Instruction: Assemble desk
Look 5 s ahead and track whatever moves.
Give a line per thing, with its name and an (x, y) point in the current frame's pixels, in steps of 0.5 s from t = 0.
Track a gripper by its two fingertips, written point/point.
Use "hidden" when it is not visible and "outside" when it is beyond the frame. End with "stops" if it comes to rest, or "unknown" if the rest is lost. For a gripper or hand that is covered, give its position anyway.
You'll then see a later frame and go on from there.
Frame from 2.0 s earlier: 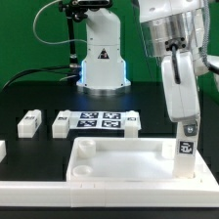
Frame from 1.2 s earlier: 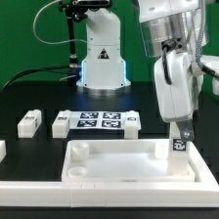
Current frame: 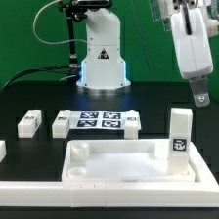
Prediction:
gripper: (200, 93)/(203, 102) (193, 90)/(210, 95) (184, 95)/(214, 96) (154, 107)/(187, 108) (152, 109)/(188, 106) (129, 118)/(161, 115) (128, 118)/(160, 114) (121, 119)/(152, 118) (121, 120)/(150, 120) (119, 124)/(148, 123) (118, 129)/(146, 130)

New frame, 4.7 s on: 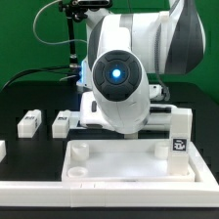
white desk leg: (131, 125) (131, 125) (131, 125) (130, 116) (128, 86) (127, 87) (123, 93) (95, 97) (84, 100) (80, 104) (78, 113)
gripper: (117, 128)/(146, 129) (120, 129)/(143, 131) (125, 130)/(137, 130) (126, 120)/(139, 120) (122, 86)/(136, 86) (119, 92)/(134, 91) (113, 82)/(130, 80) (90, 81)/(108, 80) (67, 76)/(86, 78) (59, 77)/(80, 76) (59, 89)/(80, 89)

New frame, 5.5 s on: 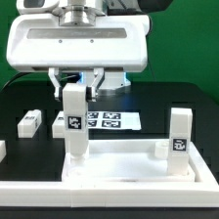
white desk leg: (76, 122) (75, 129) (76, 135) (79, 138) (82, 138) stops
gripper: (65, 99)/(85, 99) (64, 107)/(84, 107) (65, 113)/(85, 113) (68, 116)/(87, 117) (63, 115)/(93, 117) (57, 115)/(99, 118) (57, 116)/(100, 119) (64, 102)/(109, 100) (55, 115)/(99, 111) (62, 121)/(104, 119) (72, 122)/(96, 122)

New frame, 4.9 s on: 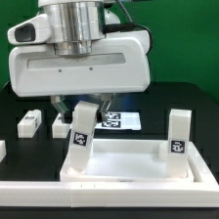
white desk leg: (179, 143) (186, 144) stops
white desk top: (130, 162) (136, 164) stops
white desk leg: (82, 138) (81, 138) (79, 139) (76, 140) (76, 140) (77, 140) (80, 140) (80, 140) (79, 141) (77, 141) (77, 141)
gripper: (67, 123)/(100, 121) (73, 122)/(89, 123) (77, 122)/(86, 126) (77, 123)/(76, 129) (66, 120)/(90, 124) (57, 123)/(96, 123) (68, 124)/(92, 123) (70, 124)/(84, 126) (72, 123)/(73, 128) (75, 123)/(73, 129) (70, 121)/(98, 126)

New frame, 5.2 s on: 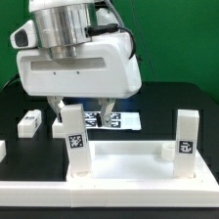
white desk leg: (77, 141) (77, 141) (77, 141) (81, 141) stops
gripper: (67, 122)/(100, 125) (53, 124)/(94, 122) (66, 123)/(83, 124) (78, 122)/(84, 126) (85, 121)/(82, 129) (78, 120)/(98, 129) (72, 122)/(103, 127) (75, 123)/(96, 126) (82, 123)/(91, 127) (94, 124)/(91, 130) (94, 121)/(93, 133)

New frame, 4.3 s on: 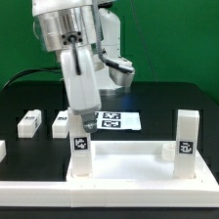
gripper: (89, 124)/(90, 129) (95, 123)/(90, 131) (84, 121)/(102, 129) (68, 124)/(101, 128) (70, 125)/(92, 127) (77, 124)/(88, 128) (84, 124)/(83, 129) (85, 124)/(82, 130) (73, 123)/(96, 129) (62, 128)/(101, 129) (72, 128)/(87, 130)

